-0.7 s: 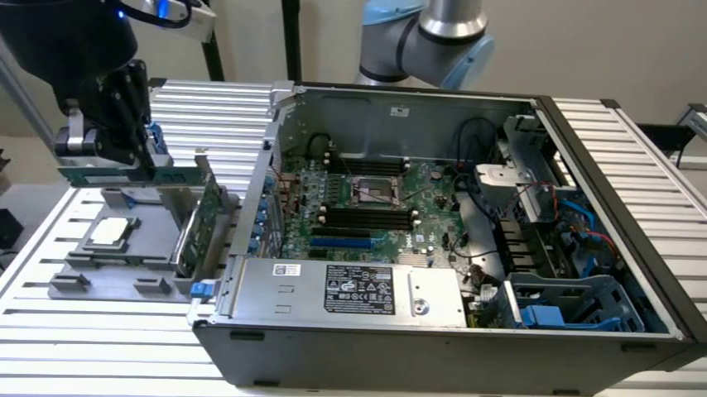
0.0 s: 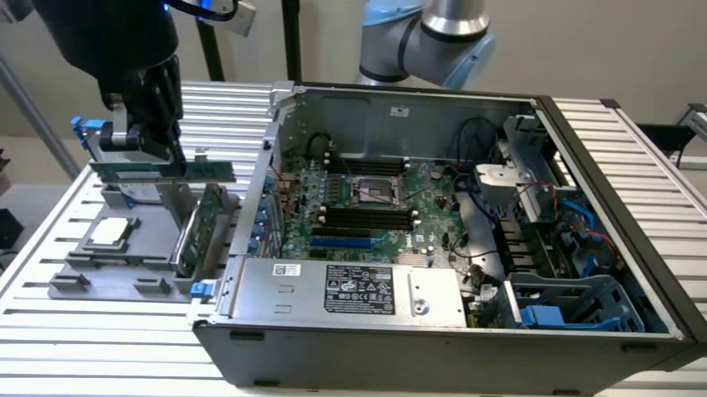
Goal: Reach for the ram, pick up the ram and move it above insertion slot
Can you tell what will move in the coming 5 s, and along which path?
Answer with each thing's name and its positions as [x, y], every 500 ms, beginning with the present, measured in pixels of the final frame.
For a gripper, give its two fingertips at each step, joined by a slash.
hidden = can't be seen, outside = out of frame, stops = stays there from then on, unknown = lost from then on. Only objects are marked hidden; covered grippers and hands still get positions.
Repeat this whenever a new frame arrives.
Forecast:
green RAM stick: [162, 172] [186, 171] [209, 170] [233, 169] [257, 169] [280, 169] [303, 169] [325, 169] [341, 168] [348, 167] [354, 166]
gripper: [199, 168]/[198, 170] [223, 167]/[223, 169] [248, 166]/[247, 168] [271, 165]/[271, 168] [295, 164]/[295, 167] [318, 164]/[319, 167] [341, 164]/[342, 167] [364, 165]/[365, 167] [381, 164]/[382, 167] [388, 164]/[388, 166] [391, 162]/[391, 164]

